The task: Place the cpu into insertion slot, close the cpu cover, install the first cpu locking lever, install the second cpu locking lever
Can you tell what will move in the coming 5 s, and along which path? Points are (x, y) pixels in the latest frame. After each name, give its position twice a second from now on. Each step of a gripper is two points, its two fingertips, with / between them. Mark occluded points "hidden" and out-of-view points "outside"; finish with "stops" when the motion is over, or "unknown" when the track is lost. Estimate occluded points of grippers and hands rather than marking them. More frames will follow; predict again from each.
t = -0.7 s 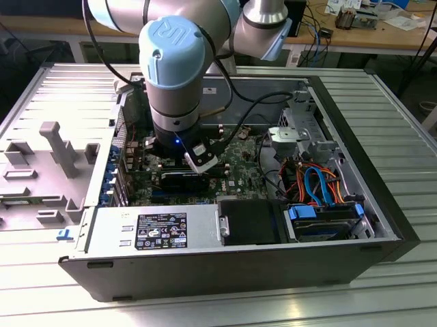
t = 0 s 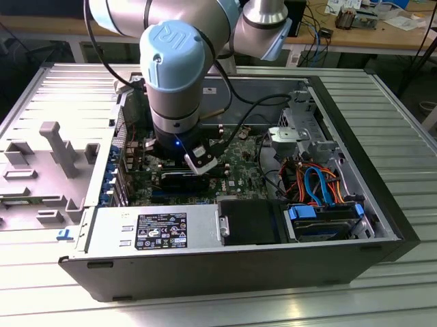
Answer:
gripper: (179, 164)/(179, 164) (179, 162)/(179, 162) (179, 164)/(179, 164) (179, 164)/(179, 164) (179, 162)/(179, 162) (179, 161)/(179, 161) (179, 162)/(178, 162) (179, 161)/(178, 161) (186, 160)/(186, 160) (193, 155)/(193, 155) (194, 153)/(194, 153)

